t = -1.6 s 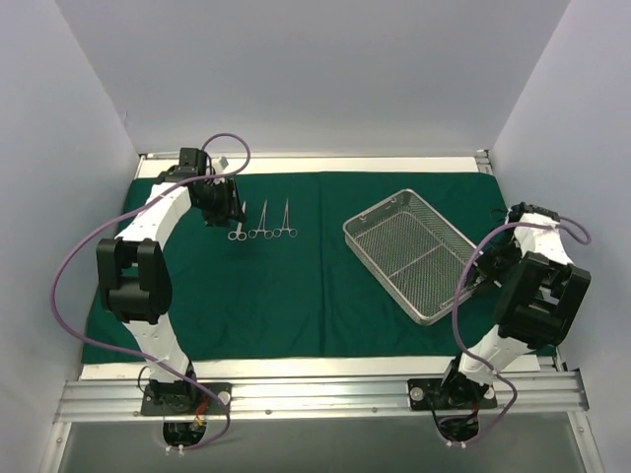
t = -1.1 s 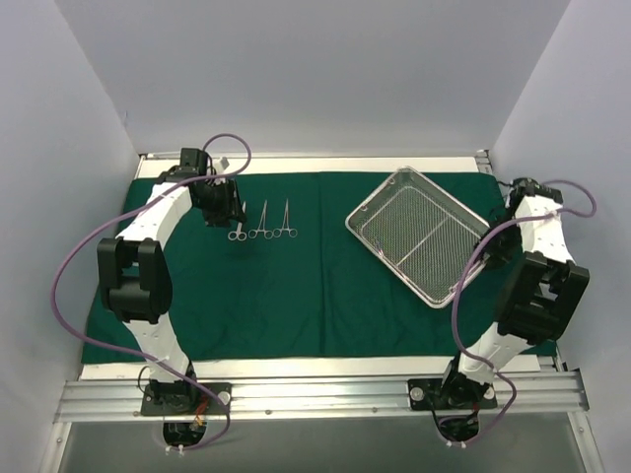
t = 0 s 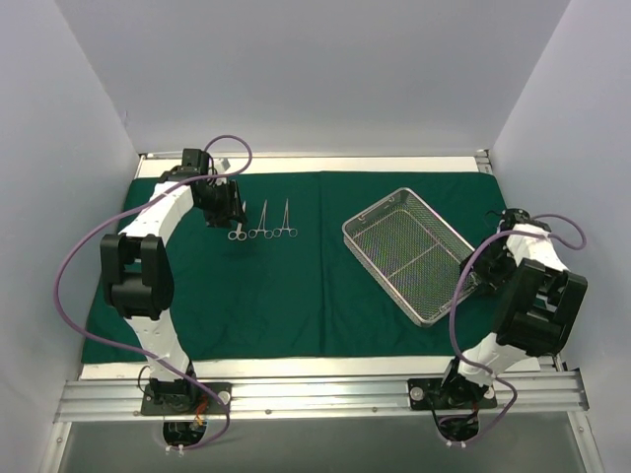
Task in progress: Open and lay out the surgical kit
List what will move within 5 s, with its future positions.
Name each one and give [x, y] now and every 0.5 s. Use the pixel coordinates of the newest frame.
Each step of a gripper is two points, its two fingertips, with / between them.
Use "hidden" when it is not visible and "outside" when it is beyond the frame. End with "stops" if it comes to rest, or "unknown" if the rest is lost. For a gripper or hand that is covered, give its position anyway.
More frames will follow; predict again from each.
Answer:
wire mesh tray: [414, 256] [414, 256] [414, 256] [414, 256] [414, 256] [415, 257] [418, 259] [418, 259] [418, 259] [427, 262] [439, 266]
steel tweezers: [374, 253] [374, 253] [374, 253] [374, 253] [374, 253] [375, 254] [380, 257] [380, 257] [380, 257] [389, 259] [403, 259]
steel tweezers: [395, 283] [395, 283] [395, 283] [395, 283] [395, 283] [397, 284] [399, 286] [399, 286] [399, 286] [407, 289] [419, 293]
robot's left gripper: [232, 226]/[247, 222] [232, 231]/[246, 227] [226, 241]/[241, 237] [227, 239]/[242, 235] [223, 237]/[238, 233] [228, 237]/[242, 232] [241, 234]/[253, 228] [250, 237]/[262, 230] [245, 246]/[255, 238] [242, 239]/[253, 232] [242, 235]/[254, 230]
robot's right gripper: [462, 281]/[478, 296] [450, 233]/[475, 247] [372, 236]/[385, 238] [358, 240]/[374, 240] [363, 248]/[374, 248] [370, 248]/[375, 247] [403, 238]/[406, 238] [388, 235]/[405, 235] [367, 255]/[384, 253] [385, 257]/[391, 257] [410, 255]/[414, 255]

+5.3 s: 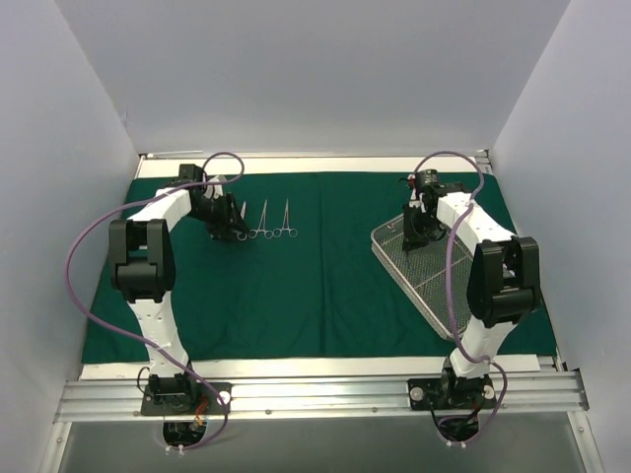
steel tweezers: [406, 257] [401, 244] [371, 230] [341, 212] [333, 197] [330, 198] [307, 195] [233, 215] [204, 232] [206, 223] [209, 224]
robot's left gripper: [238, 238]/[249, 232] [254, 227]/[263, 220] [300, 216]/[304, 210] [317, 207]/[318, 201] [329, 212]/[330, 207] [332, 211]/[332, 208] [319, 209]/[319, 209] [229, 231]/[229, 231] [205, 241]/[205, 241] [208, 232]/[208, 232] [204, 233]/[216, 232]
robot's right gripper: [405, 248]/[409, 249] [403, 237]/[407, 238] [374, 215]/[377, 216] [338, 201]/[341, 202] [330, 182]/[332, 183] [327, 185]/[329, 186] [325, 187]/[338, 195] [371, 186]/[394, 195] [384, 197]/[407, 207] [387, 205]/[410, 215] [391, 211]/[416, 221]

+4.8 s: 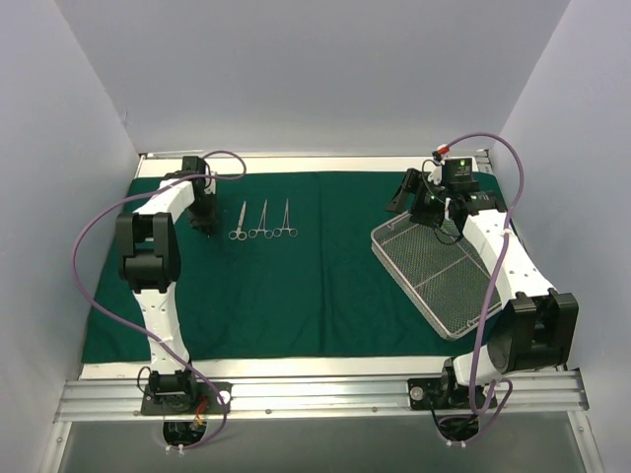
steel tweezers: [422, 295] [422, 295] [422, 295] [422, 295] [416, 286] [380, 237] [345, 188] [325, 181] [320, 181] [283, 183] [235, 206]
robot's left gripper: [208, 232]/[212, 232] [203, 234]/[217, 233] [211, 222]/[225, 218] [227, 223]/[240, 219] [229, 222]/[241, 218] [264, 207]/[271, 203] [305, 191]/[307, 187] [313, 193]/[315, 190] [320, 194]/[321, 193] [296, 189]/[296, 189] [233, 217]/[233, 217]
robot's right gripper: [388, 208]/[412, 218] [398, 226]/[424, 236] [413, 272]/[431, 280] [416, 287]/[429, 291] [423, 293]/[426, 294] [415, 217]/[418, 217] [343, 184]/[345, 185] [324, 180]/[325, 180] [317, 182]/[318, 183] [321, 177]/[341, 187] [394, 181]/[423, 195]

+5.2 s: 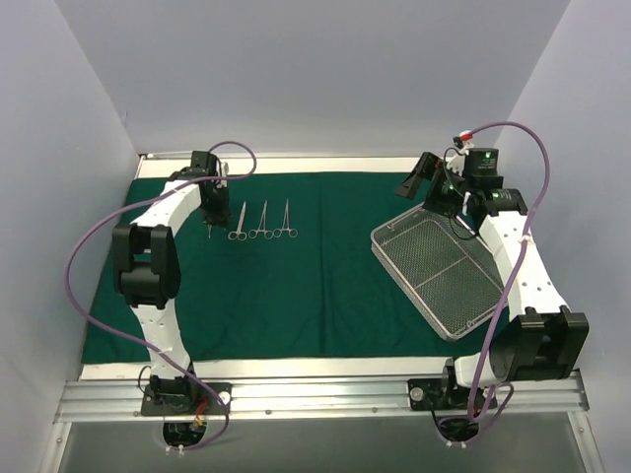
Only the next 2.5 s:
robot's left gripper: [227, 225]/[227, 225] [220, 227]/[220, 227] [220, 231]/[220, 231] [219, 234]/[221, 234] [217, 236]/[222, 235] [204, 208]/[231, 202]
robot's right gripper: [396, 190]/[425, 205] [405, 196]/[434, 211] [405, 198]/[434, 214] [405, 198]/[433, 213] [403, 199]/[431, 215] [412, 210]/[443, 227]

